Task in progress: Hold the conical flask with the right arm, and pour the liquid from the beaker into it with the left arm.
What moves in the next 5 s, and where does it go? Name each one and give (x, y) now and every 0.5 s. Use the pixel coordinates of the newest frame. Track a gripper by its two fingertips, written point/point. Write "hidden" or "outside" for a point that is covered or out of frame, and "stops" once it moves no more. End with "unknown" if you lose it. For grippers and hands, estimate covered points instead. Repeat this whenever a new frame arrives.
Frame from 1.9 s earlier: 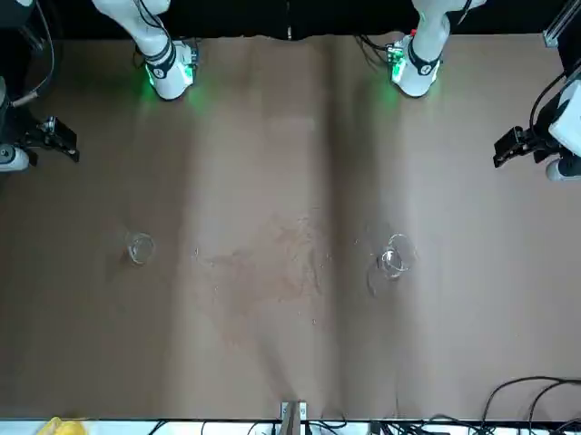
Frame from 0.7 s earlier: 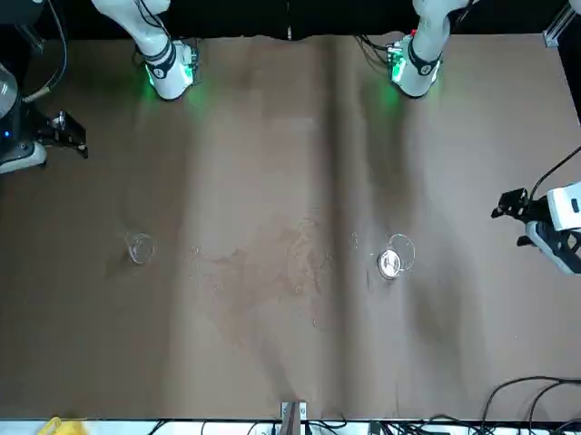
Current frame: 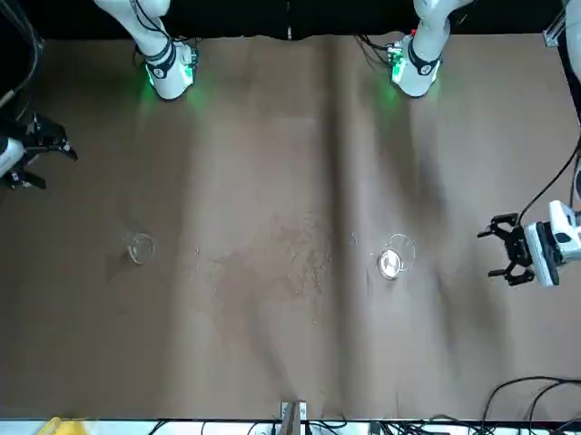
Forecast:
left gripper: (76, 159)/(45, 187) (79, 180)/(59, 215) (83, 198)/(74, 239) (94, 194)/(91, 234) (106, 200)/(104, 238) (115, 206)/(113, 240) (123, 211)/(121, 241) (131, 216)/(129, 242) (135, 222)/(134, 240) (137, 226)/(136, 242) (144, 232)/(143, 248)
right gripper: (478, 236)/(488, 275) (446, 249)/(455, 287) (415, 259)/(421, 296) (403, 249)/(405, 286) (401, 239)/(402, 277) (400, 241)/(401, 278) (397, 246)/(400, 283) (395, 252)/(400, 288) (400, 264)/(407, 300) (401, 262)/(407, 298) (394, 245)/(396, 282)

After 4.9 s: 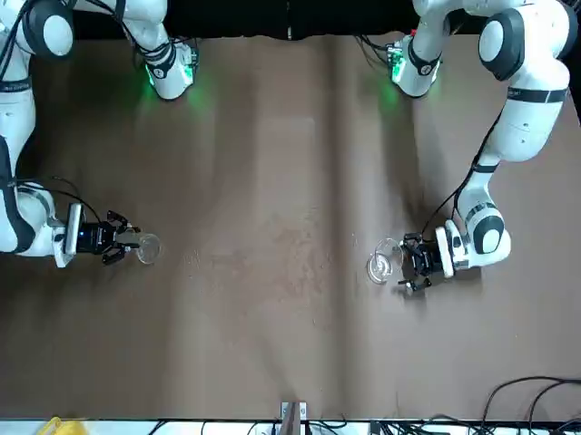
clear glass conical flask: (146, 247) (156, 253) (174, 258) (200, 259) (223, 259) (251, 253) (263, 251) (269, 249) (272, 247) stops
clear glass beaker: (386, 261) (386, 261) (385, 262) (381, 264) (381, 264) (379, 265) (382, 273) (371, 266) (350, 249) (329, 231) (313, 215)
left gripper: (141, 230)/(140, 247) (152, 235)/(150, 252) (170, 239)/(168, 256) (199, 239)/(197, 256) (223, 241)/(220, 258) (252, 238)/(250, 257) (266, 236)/(262, 254) (273, 234)/(268, 252) (277, 233)/(273, 250) stops
right gripper: (396, 246)/(398, 283) (390, 243)/(393, 281) (385, 243)/(387, 281) (379, 245)/(382, 282) (379, 245)/(382, 282) (377, 245)/(380, 284) (380, 253)/(382, 294) (370, 247)/(370, 288) (350, 230)/(349, 272) (331, 213)/(328, 254) (319, 198)/(314, 238)

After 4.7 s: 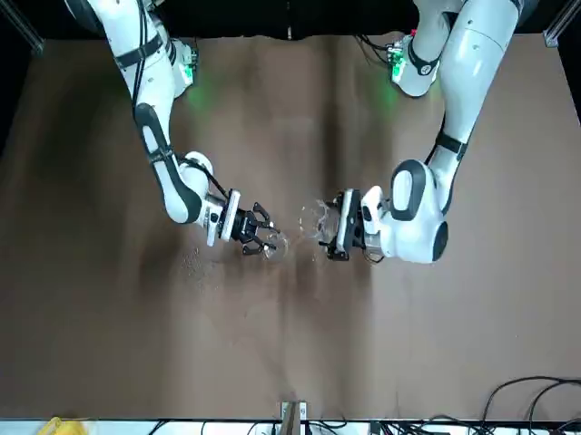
clear glass beaker: (320, 221) (308, 211) (297, 204) (293, 203) (289, 207) (288, 210) stops
right gripper: (323, 204)/(319, 243) (315, 193)/(310, 233) (305, 185)/(301, 225) (299, 182)/(297, 223) (292, 187)/(294, 227) (288, 192)/(292, 231) (285, 196)/(290, 234) (283, 195)/(290, 232) (282, 193)/(290, 230) stops

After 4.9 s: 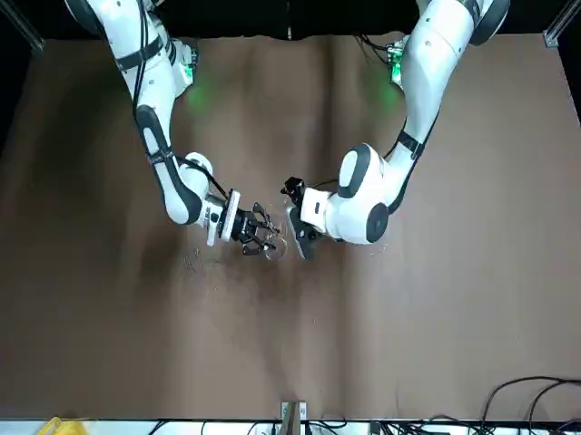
right gripper: (281, 191)/(290, 227) (279, 190)/(289, 223) (277, 189)/(288, 220) (275, 189)/(287, 218) stops

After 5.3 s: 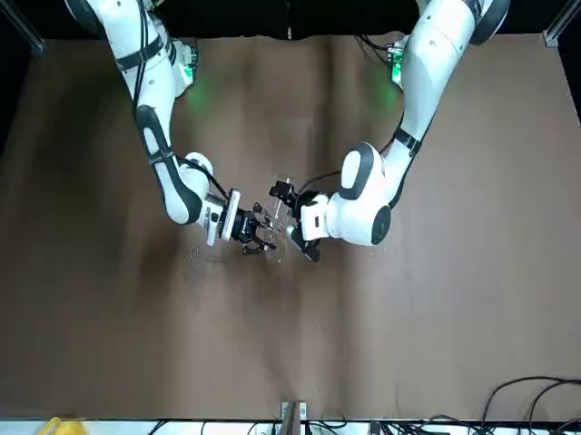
clear glass conical flask: (275, 246) (275, 246) (275, 246) (275, 246) (272, 249) (256, 261) (225, 266) (186, 260) (148, 254) (134, 252) (134, 252)
clear glass beaker: (278, 208) (278, 209) (286, 214) (306, 223) (346, 237) (389, 252) (406, 257) (409, 257) (411, 257) stops
left gripper: (280, 232)/(276, 248) (280, 232)/(276, 248) (279, 232)/(276, 248) (279, 232)/(276, 248) (276, 235)/(273, 251) (261, 248)/(256, 264) (228, 252)/(223, 269) (187, 245)/(182, 261) (146, 238)/(140, 253) (131, 232)/(124, 251) (127, 227)/(119, 256)
right gripper: (270, 193)/(286, 215) (270, 194)/(286, 215) (280, 195)/(294, 221) (305, 197)/(312, 232) (347, 210)/(348, 252) (390, 229)/(387, 270) (406, 237)/(402, 276) (408, 238)/(406, 276) (410, 240)/(410, 276) (412, 240)/(412, 275) (418, 239)/(418, 275)

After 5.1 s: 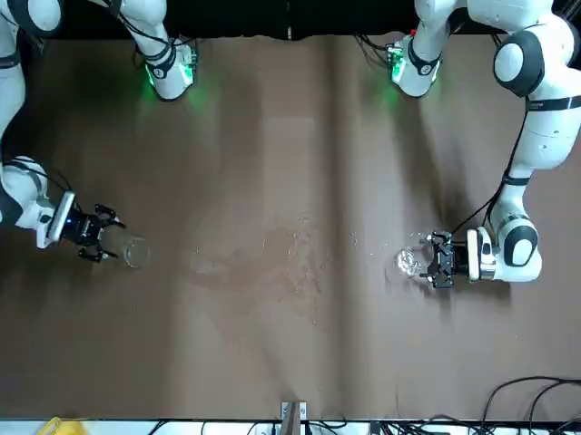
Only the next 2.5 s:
left gripper: (126, 227)/(118, 256) (100, 226)/(92, 257) (92, 223)/(85, 257) (108, 221)/(98, 253) (121, 217)/(100, 244) (122, 207)/(89, 227)
right gripper: (419, 239)/(419, 275) (449, 245)/(451, 282) (468, 238)/(473, 277) (462, 226)/(479, 259) (456, 206)/(486, 225) (466, 182)/(502, 187)

